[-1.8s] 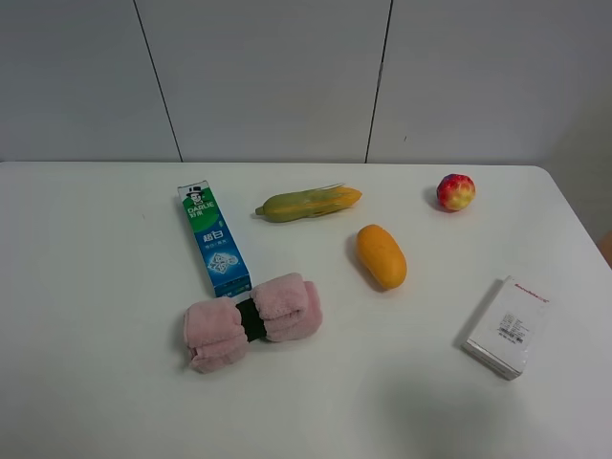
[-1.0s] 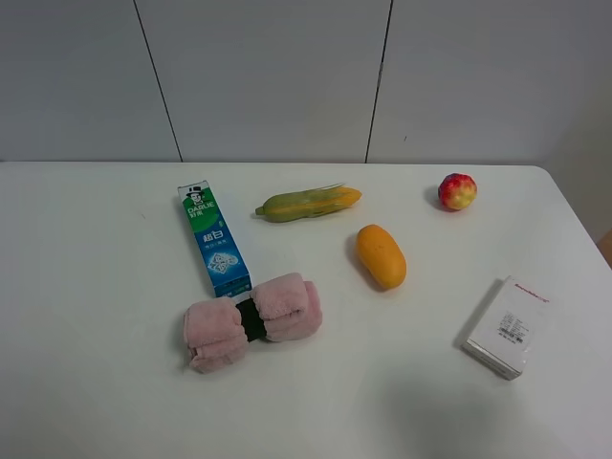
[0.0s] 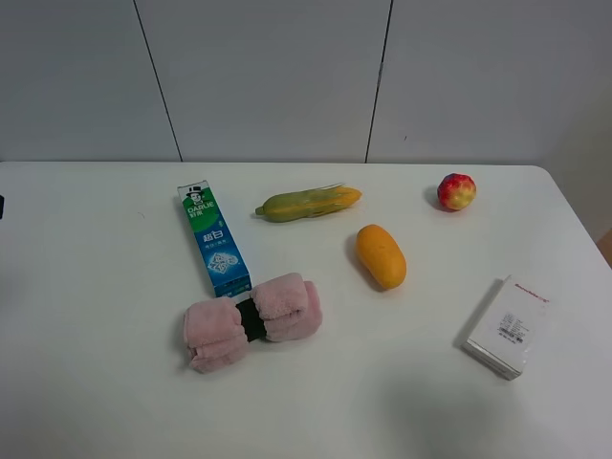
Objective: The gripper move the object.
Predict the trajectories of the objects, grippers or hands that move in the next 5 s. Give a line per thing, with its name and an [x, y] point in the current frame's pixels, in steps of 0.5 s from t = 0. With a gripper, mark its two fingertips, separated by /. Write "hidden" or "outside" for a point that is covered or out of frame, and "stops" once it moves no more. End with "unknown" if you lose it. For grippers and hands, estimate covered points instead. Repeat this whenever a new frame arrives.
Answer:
corn cob with green husk: [309, 203] [309, 203] [309, 203] [309, 203] [309, 203] [309, 203] [309, 203] [309, 203] [307, 168] [247, 99] [163, 149]
black robot gripper: outside [96, 180]/[101, 165] [194, 181]/[199, 173] [253, 187]/[257, 180] [288, 194]/[284, 184] [306, 213]/[293, 192] [304, 221]/[291, 198] [303, 223]/[291, 200] [305, 187]/[292, 163] [258, 113]/[231, 97] [181, 158]/[148, 149]

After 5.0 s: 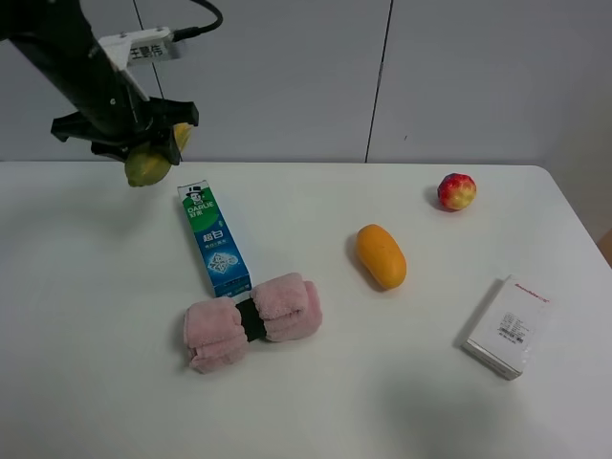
corn cob with green husk: [157, 154] [131, 239] [139, 254] [145, 262] stops
black robot gripper: [176, 163]/[142, 154] [149, 243]/[119, 239] [156, 257]/[127, 255] [167, 261]/[127, 262] [141, 230]/[105, 230] [73, 179]/[69, 168] outside outside outside outside outside

